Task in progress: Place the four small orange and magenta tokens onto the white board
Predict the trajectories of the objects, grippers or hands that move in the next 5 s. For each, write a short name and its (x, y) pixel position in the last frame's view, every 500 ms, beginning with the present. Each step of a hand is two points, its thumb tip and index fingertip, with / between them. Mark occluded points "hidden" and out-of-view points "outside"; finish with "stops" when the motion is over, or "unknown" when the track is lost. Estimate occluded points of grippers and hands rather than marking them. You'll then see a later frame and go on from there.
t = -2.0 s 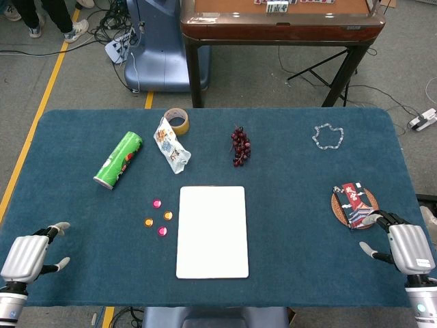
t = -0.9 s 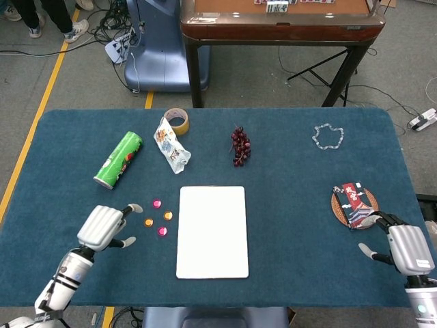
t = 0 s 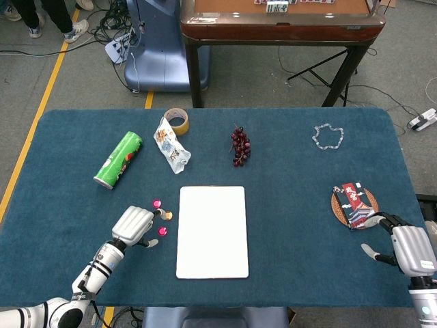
orange round token: hidden (149, 222) (149, 222) (149, 222) (149, 222) (149, 222) (148, 222) (157, 217) (192, 221) (206, 238) (208, 254)
left robot hand: (158, 241)/(166, 219) (156, 241)/(163, 219) (153, 236)/(157, 218) (152, 232)/(155, 217) (149, 229)/(152, 216) (148, 229)/(151, 216) (147, 228)/(150, 217) (156, 223)/(158, 212) (190, 227)/(194, 215) (203, 244)/(209, 232) (205, 260)/(212, 250)
right robot hand: (362, 245)/(364, 225) (356, 247)/(358, 227) (354, 247)/(356, 228) (354, 247)/(356, 228) (354, 247)/(356, 228) (354, 248)/(356, 229) (353, 248)/(355, 229) (353, 248)/(355, 228) (356, 248)/(357, 229) stops

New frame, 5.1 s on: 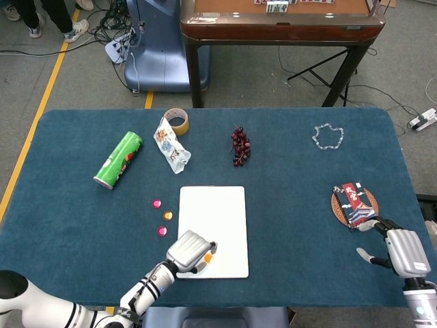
orange round token: (208, 258) (207, 266) stops
left robot hand: (206, 263)/(212, 253) (203, 269)/(216, 253) (191, 248)/(200, 230) (178, 228)/(183, 214) (175, 223)/(178, 211) (171, 222)/(174, 210) (170, 222)/(172, 211) (169, 222)/(171, 211) (168, 221)/(171, 211) (168, 221)/(171, 211) (172, 221)/(174, 211)

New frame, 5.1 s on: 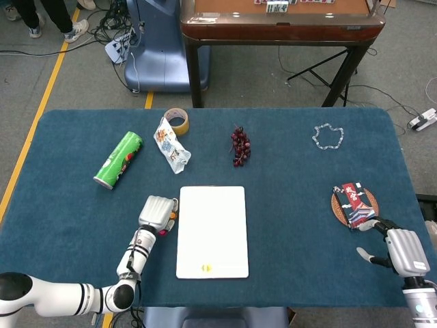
orange round token: (172, 215) (198, 223) (211, 241) (208, 247) (201, 251) stops
left robot hand: (173, 221)/(175, 210) (198, 230)/(202, 219) (210, 246)/(216, 235) (206, 253)/(213, 241) (199, 257)/(207, 245) (191, 249)/(199, 233) (175, 241)/(181, 225) (163, 237)/(167, 225) stops

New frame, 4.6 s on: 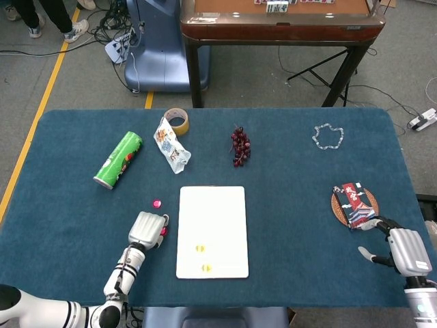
magenta round token: (162, 231) (163, 231) (164, 226) (171, 220) (195, 209) (209, 213) (222, 222) stops
left robot hand: (162, 236)/(166, 225) (162, 236)/(166, 225) (163, 232)/(167, 221) (170, 225)/(174, 214) (194, 216)/(198, 203) (209, 218)/(213, 207) (221, 227)/(226, 215) (223, 227)/(228, 215) (218, 229)/(225, 208) (192, 225)/(198, 205) (173, 218)/(176, 201)
right robot hand: (358, 247)/(361, 228) (358, 247)/(361, 228) (358, 247)/(361, 228) (358, 248)/(361, 228) (361, 248)/(364, 229) (363, 248)/(366, 230) (363, 249)/(366, 230) (364, 249)/(367, 231) (362, 249)/(365, 230) (364, 244)/(368, 225) (365, 243)/(369, 224)

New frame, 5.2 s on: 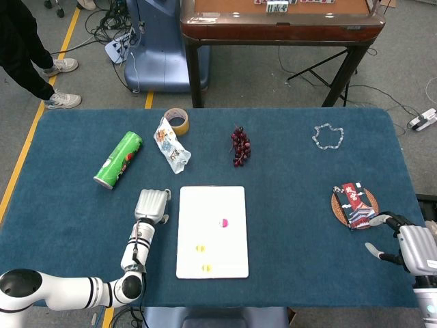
magenta round token: hidden hidden (156, 204) (156, 204) (157, 204) (158, 205) (158, 205) (158, 205) (161, 203) (192, 196) (209, 200)
left robot hand: (167, 215)/(169, 199) (164, 213)/(165, 198) (158, 212)/(157, 198) (159, 211)/(158, 198) (160, 212)/(160, 199) (159, 211)/(159, 199) (158, 210)/(159, 200) (158, 210)/(158, 200) (161, 208)/(163, 197) (191, 202)/(193, 191) (208, 206)/(212, 194)
right robot hand: (365, 243)/(369, 224) (362, 245)/(365, 226) (361, 245)/(364, 227) (360, 246)/(363, 228) (360, 247)/(362, 228) (359, 247)/(362, 228) (358, 247)/(361, 228) (357, 247)/(360, 228) (358, 247)/(361, 228) (363, 247)/(366, 228) (369, 247)/(374, 228)

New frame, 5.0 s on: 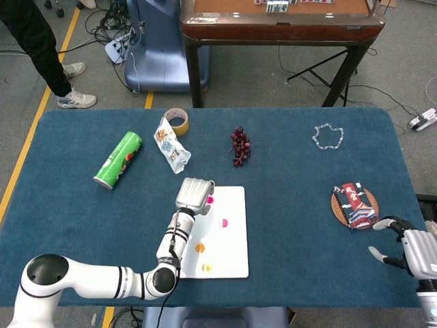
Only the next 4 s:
magenta round token: (209, 200) (215, 202) (218, 204) (216, 204) stops
left robot hand: (208, 206)/(212, 194) (215, 207)/(218, 195) (217, 209)/(220, 198) (215, 210)/(218, 197) (211, 207)/(215, 191) (191, 203)/(196, 182) (139, 208)/(142, 184) (75, 232)/(71, 205) (37, 249)/(30, 221)
right robot hand: (369, 247)/(374, 228) (371, 248)/(376, 229) (373, 250)/(378, 230) (373, 250)/(377, 231) (371, 249)/(375, 230) (366, 246)/(370, 227) (361, 242)/(365, 222) (358, 240)/(361, 220) (356, 239)/(359, 219)

